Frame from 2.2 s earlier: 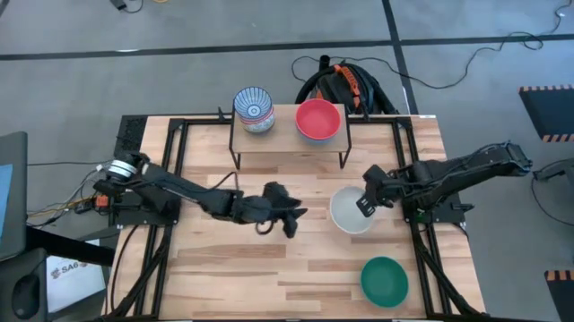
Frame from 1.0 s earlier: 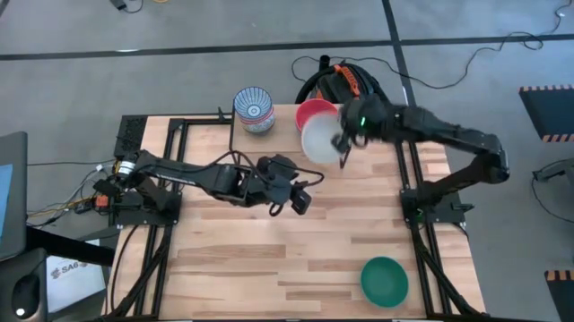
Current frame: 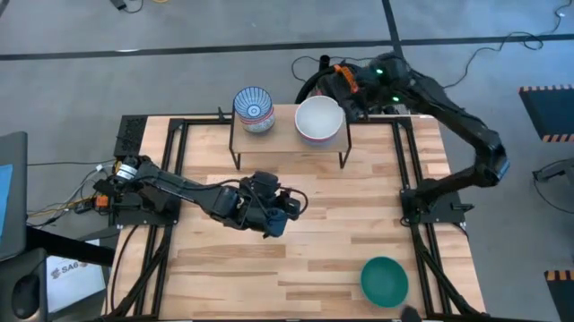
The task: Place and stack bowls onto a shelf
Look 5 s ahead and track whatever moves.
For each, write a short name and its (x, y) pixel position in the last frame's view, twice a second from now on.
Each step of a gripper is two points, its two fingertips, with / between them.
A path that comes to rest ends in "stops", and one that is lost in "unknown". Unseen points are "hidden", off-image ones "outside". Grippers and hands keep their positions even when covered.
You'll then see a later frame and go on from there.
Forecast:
green bowl: (384, 282) (384, 282) (384, 282) (384, 282) (384, 282) (383, 285) (383, 292) (383, 294) (386, 291) (384, 292) (382, 295)
robot's left gripper: (284, 184)/(293, 189) (275, 207)/(283, 214) (291, 234)/(296, 244) (291, 203)/(295, 215) (293, 220)/(297, 230) (291, 221)/(295, 230) (288, 219)/(292, 228) (283, 214)/(287, 223) stops
robot's right gripper: (336, 105)/(342, 100) (354, 138)/(359, 133) (354, 193)/(358, 187) (364, 187)/(367, 180) (384, 229)/(387, 221) (385, 255)/(389, 244) (382, 266)/(384, 256) (388, 272)/(387, 259) (389, 271)/(388, 258) (385, 262)/(385, 259) (380, 275)/(379, 268)

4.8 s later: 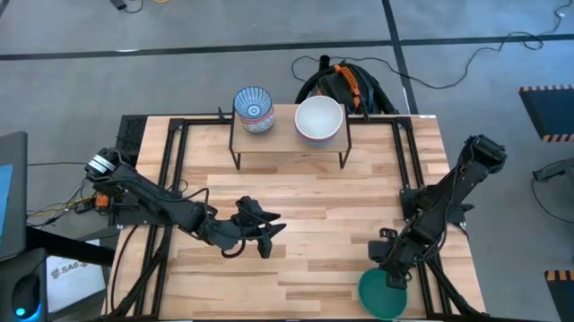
green bowl: (382, 293) (381, 297) (352, 249) (323, 141) (319, 114) (317, 119) stops
robot's left gripper: (282, 216)/(286, 224) (281, 220)/(285, 229) (285, 211)/(289, 218) (286, 194)/(291, 200) (274, 178)/(280, 184) (270, 157)/(275, 163) (287, 157)/(287, 157) (249, 176)/(249, 176) (221, 181)/(221, 181) (221, 186)/(221, 186) (225, 190)/(225, 190)
robot's right gripper: (381, 270)/(381, 268) (378, 280)/(377, 269) (355, 232)/(356, 232) (333, 115)/(333, 114) (332, 104)/(335, 102) (334, 95)/(339, 87) (351, 147)/(351, 147) (354, 178)/(354, 177) (358, 182)/(358, 182) (356, 188)/(356, 188) (357, 190)/(357, 189)

